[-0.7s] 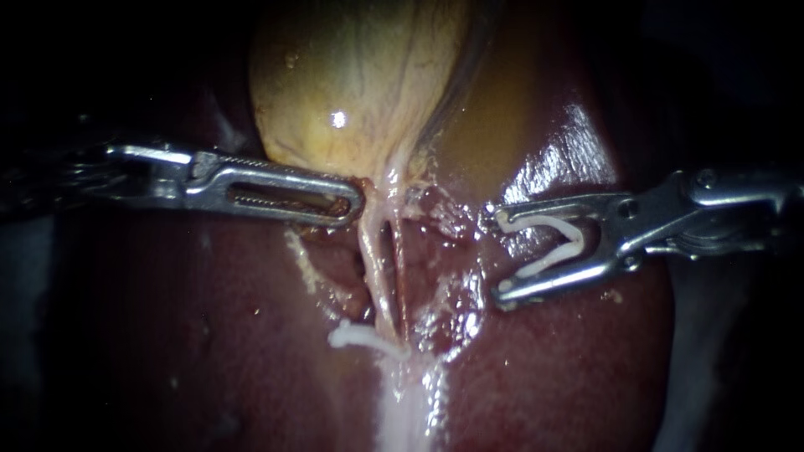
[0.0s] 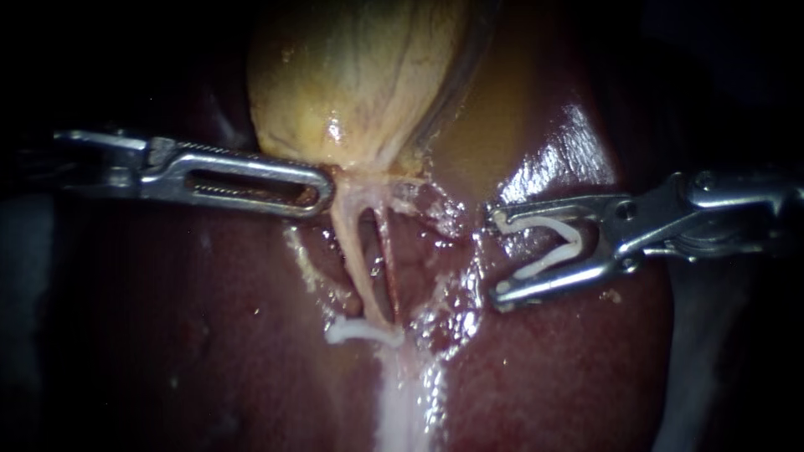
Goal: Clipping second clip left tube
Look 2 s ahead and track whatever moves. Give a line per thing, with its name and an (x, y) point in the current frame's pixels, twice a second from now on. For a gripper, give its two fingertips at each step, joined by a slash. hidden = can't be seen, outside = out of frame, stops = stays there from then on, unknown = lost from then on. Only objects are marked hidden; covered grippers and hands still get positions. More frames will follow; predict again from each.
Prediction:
white polymer clip: (540, 249) (499, 261) (414, 295) (372, 318) (357, 331)
right gripper: (487, 217)/(494, 300) (451, 228)/(450, 311) (372, 266)/(366, 343) (335, 284)/(326, 362) (317, 305)/(308, 372)

